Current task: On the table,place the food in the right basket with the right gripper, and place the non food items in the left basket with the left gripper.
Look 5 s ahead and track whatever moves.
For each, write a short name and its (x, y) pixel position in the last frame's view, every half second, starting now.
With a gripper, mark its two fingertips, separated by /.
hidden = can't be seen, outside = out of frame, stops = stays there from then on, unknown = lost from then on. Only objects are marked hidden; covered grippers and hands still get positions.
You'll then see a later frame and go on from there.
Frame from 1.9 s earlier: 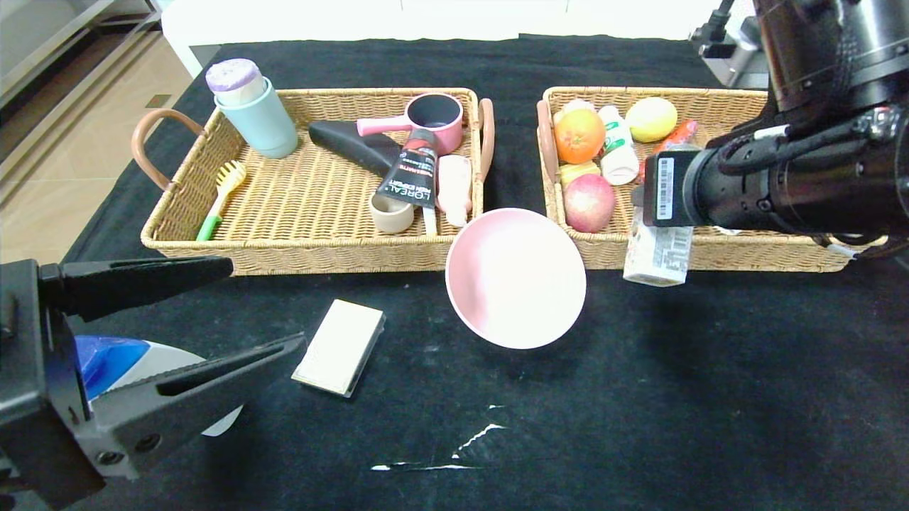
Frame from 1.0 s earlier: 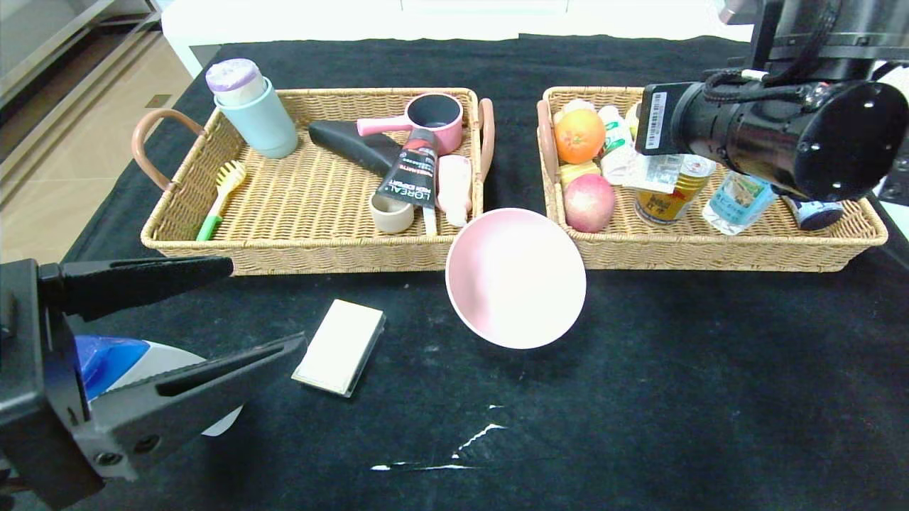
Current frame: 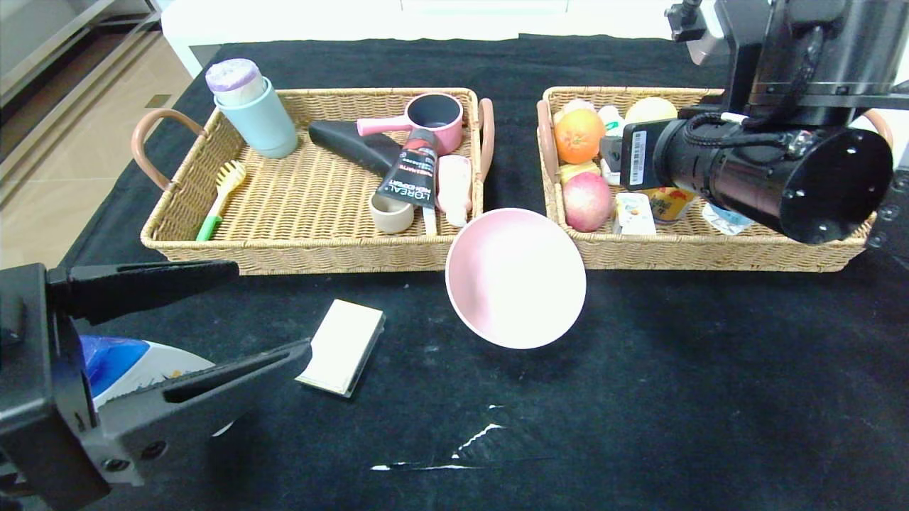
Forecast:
pink bowl: (516, 278) (516, 278) (516, 278) (516, 278) (516, 278) (516, 278) (516, 278) (519, 280) (551, 325) (555, 332) (553, 325)
left gripper: (240, 268)/(313, 345) (260, 280)/(334, 353) (273, 282)/(349, 352) (411, 316)/(456, 317) (467, 309)/(511, 323) (485, 298)/(532, 328) (480, 290)/(528, 327) (484, 297)/(503, 319) (502, 328)/(510, 342) stops
right gripper: (675, 145)/(599, 146) (665, 210)/(597, 247) (719, 277)/(670, 359) (727, 299)/(676, 386) (733, 294)/(682, 381) (738, 290)/(686, 377) (735, 292)/(684, 378) (730, 294)/(680, 381) (728, 296)/(677, 383) stops

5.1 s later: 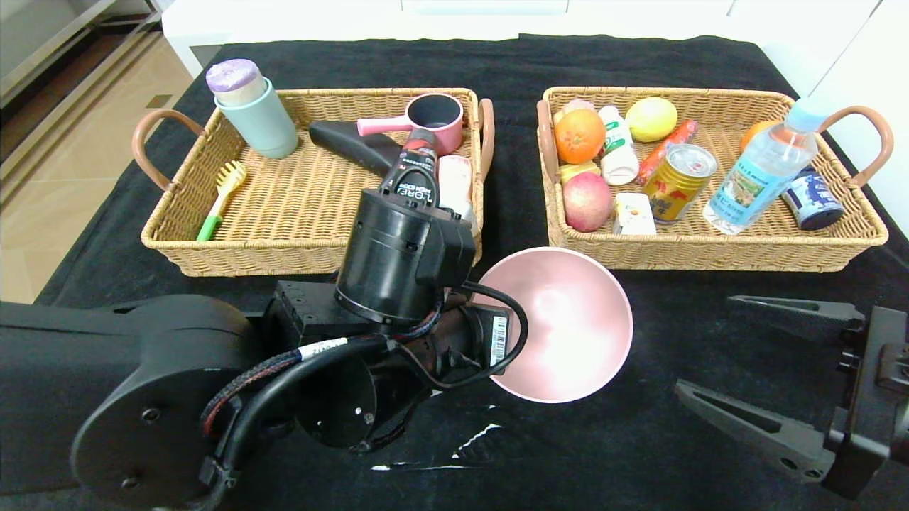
pink bowl: (552, 324) (499, 271) (446, 219) (392, 170) (337, 133) (325, 129) (320, 151) (314, 178) stops
left gripper: (500, 326)/(507, 339) (447, 277)/(453, 288) (393, 227)/(398, 236) (341, 181)/(345, 188) (292, 147)/(296, 154) (288, 147)/(292, 154) (291, 143)/(305, 151) (294, 137)/(320, 147) (294, 208)/(334, 220) (294, 286)/(348, 300) (296, 341)/(360, 367)
right gripper: (726, 298)/(675, 386) (728, 298)/(677, 385) (730, 297)/(680, 384) (733, 296)/(683, 383) (739, 293)/(689, 381) (746, 290)/(696, 377) stops

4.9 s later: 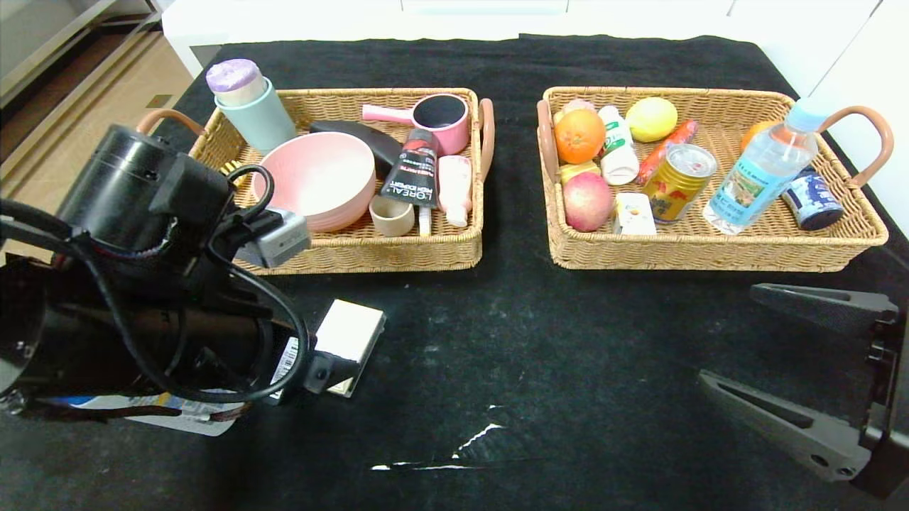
playing card box: (339, 348) (339, 348) (339, 348) (339, 348) (339, 348) (339, 349) (340, 328) (346, 275) (356, 221) (381, 180) (393, 166)
left gripper: (294, 341)/(358, 368) (301, 340)/(364, 366) (301, 336)/(368, 358) (306, 337)/(366, 356) (310, 339)/(363, 355) (311, 340)/(360, 356) (313, 320)/(364, 335) (319, 268)/(375, 282) (331, 216)/(391, 228) (359, 177)/(414, 185) (372, 163)/(424, 170)

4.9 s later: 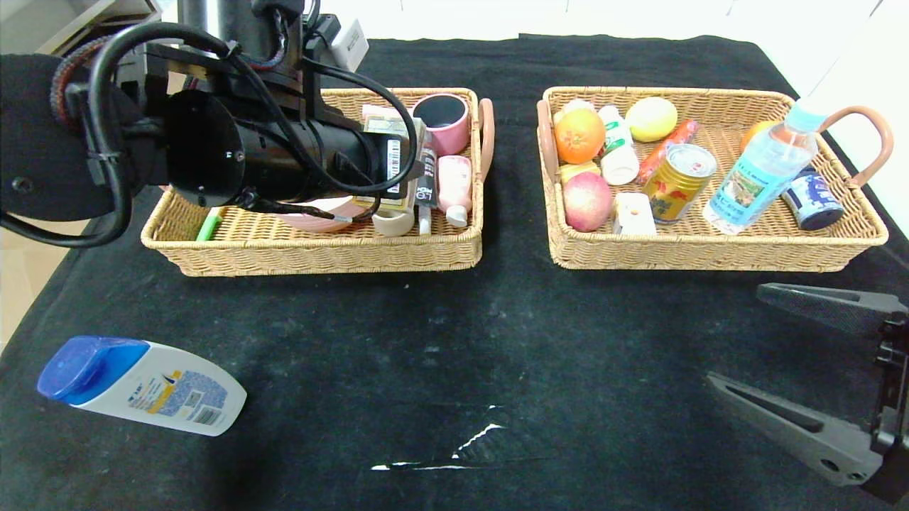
playing card box: (391, 166) (401, 164) (412, 162) (436, 186) stops
left gripper: (369, 163)/(422, 170) (379, 162)/(431, 168) (389, 160)/(440, 166) (380, 156)/(453, 169) (374, 156)/(450, 170) (327, 166)/(399, 179) (199, 215)/(276, 222) (88, 280)/(187, 290) (45, 346)/(169, 360) (81, 373)/(199, 379) (121, 361)/(229, 365)
right gripper: (757, 288)/(707, 376) (761, 286)/(712, 374) (766, 284)/(716, 372) (765, 285)/(715, 373) (763, 287)/(713, 375) (762, 289)/(712, 379) (756, 296)/(706, 386) (747, 303)/(697, 396) (737, 310)/(688, 405) stops

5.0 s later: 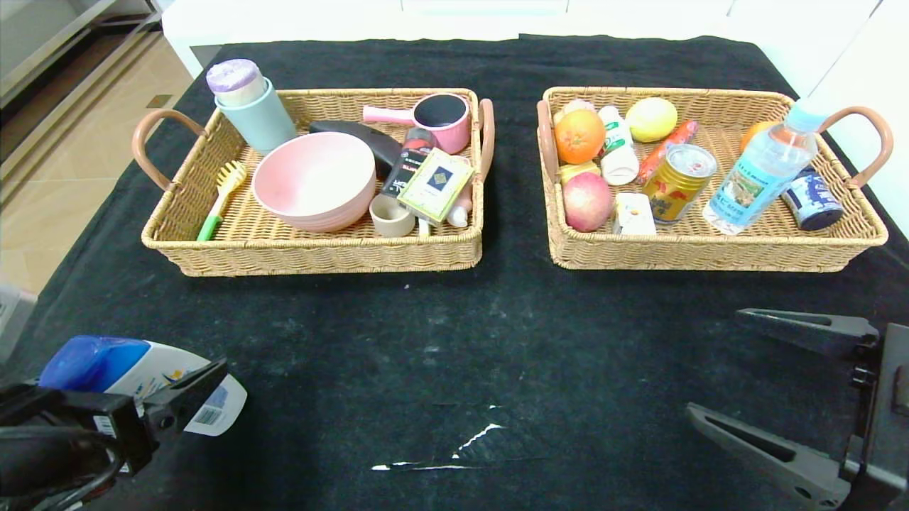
white shampoo bottle with blue cap: (145, 385) (148, 378) (151, 372) (152, 361) (136, 291) (120, 220) (139, 150) (202, 99) (233, 109) (264, 119) (284, 135)
left gripper: (121, 361)/(229, 365) (134, 356)/(219, 362) (147, 351)/(209, 359) (158, 342)/(199, 352) (144, 275)/(183, 284) (129, 208)/(166, 217) (147, 141)/(181, 148) (205, 91)/(236, 94) (230, 99)/(261, 102) (255, 108)/(286, 110) (256, 110)/(304, 118)
right gripper: (737, 312)/(687, 406) (737, 312)/(687, 406) (737, 312)/(687, 407) (737, 312)/(688, 407) (741, 311)/(691, 406) (745, 309)/(695, 404) (751, 305)/(701, 400) (759, 300)/(709, 395) stops

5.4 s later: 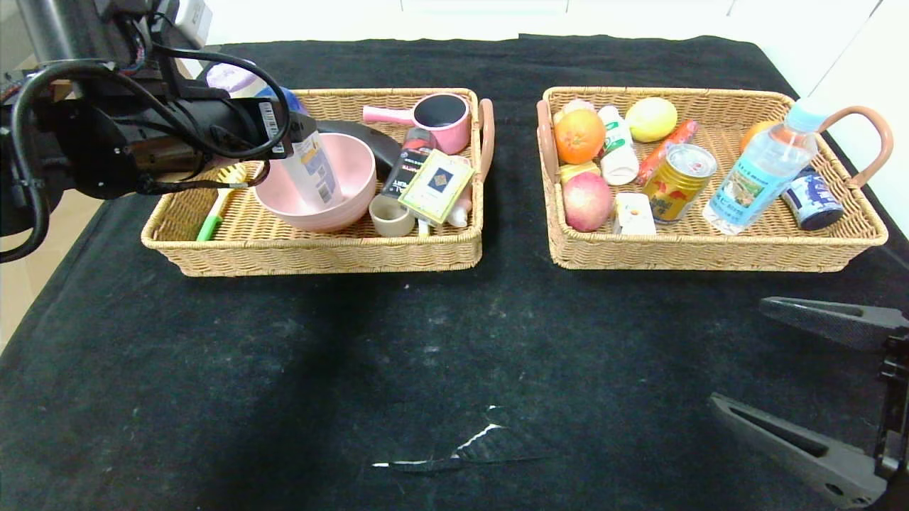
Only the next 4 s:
left gripper: (253, 111)/(317, 124) (246, 143)/(316, 155) (193, 209)/(279, 220) (74, 291)/(182, 305) outside outside outside outside outside
right gripper: (760, 302)/(710, 397) (761, 302)/(711, 398) (777, 290)/(724, 383) (821, 275)/(764, 365) outside outside outside outside outside

